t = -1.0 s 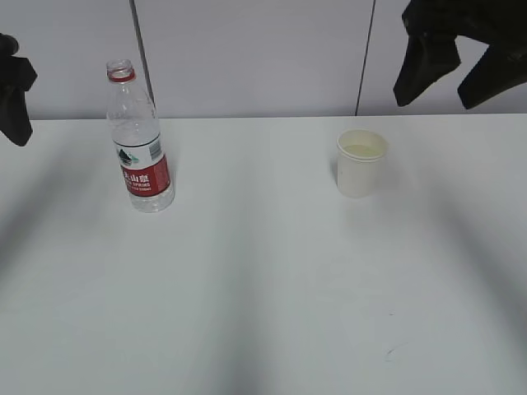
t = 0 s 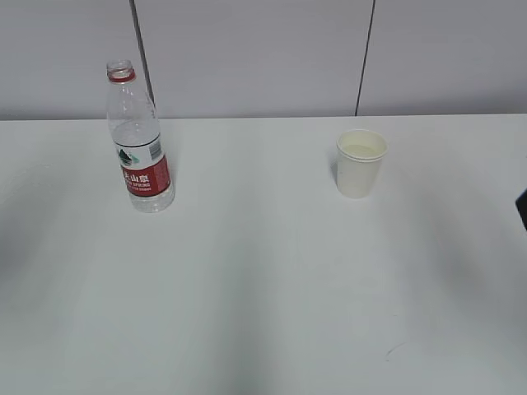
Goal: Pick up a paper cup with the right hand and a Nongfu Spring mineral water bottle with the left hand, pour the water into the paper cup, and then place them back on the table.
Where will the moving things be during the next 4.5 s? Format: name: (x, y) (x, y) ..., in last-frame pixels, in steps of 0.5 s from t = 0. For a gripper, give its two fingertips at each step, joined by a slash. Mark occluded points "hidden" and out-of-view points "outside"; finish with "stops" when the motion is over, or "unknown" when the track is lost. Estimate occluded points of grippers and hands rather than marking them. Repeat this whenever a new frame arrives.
robot's right gripper: (524, 197)/outside outside outside stops

